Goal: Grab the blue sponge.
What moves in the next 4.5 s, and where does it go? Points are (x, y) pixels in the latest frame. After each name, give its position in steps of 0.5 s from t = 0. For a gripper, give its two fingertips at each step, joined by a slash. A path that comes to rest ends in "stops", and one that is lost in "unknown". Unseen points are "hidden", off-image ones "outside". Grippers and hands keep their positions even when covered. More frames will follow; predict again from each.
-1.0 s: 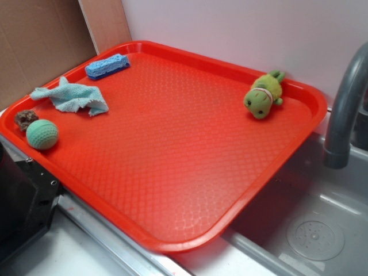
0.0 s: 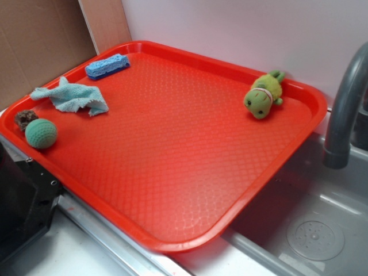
blue sponge: (108, 67) (108, 67) (108, 67) (108, 67) (108, 67) (107, 67) (107, 71) (110, 67) (98, 34) (61, 16)
robot's right gripper: outside outside (106, 1)/(120, 20) (106, 20)/(125, 42) (107, 45)/(124, 61) (110, 60)/(126, 74) (116, 67)/(130, 80) (131, 71)/(141, 82) (118, 35)/(132, 47) (81, 10)/(98, 14)

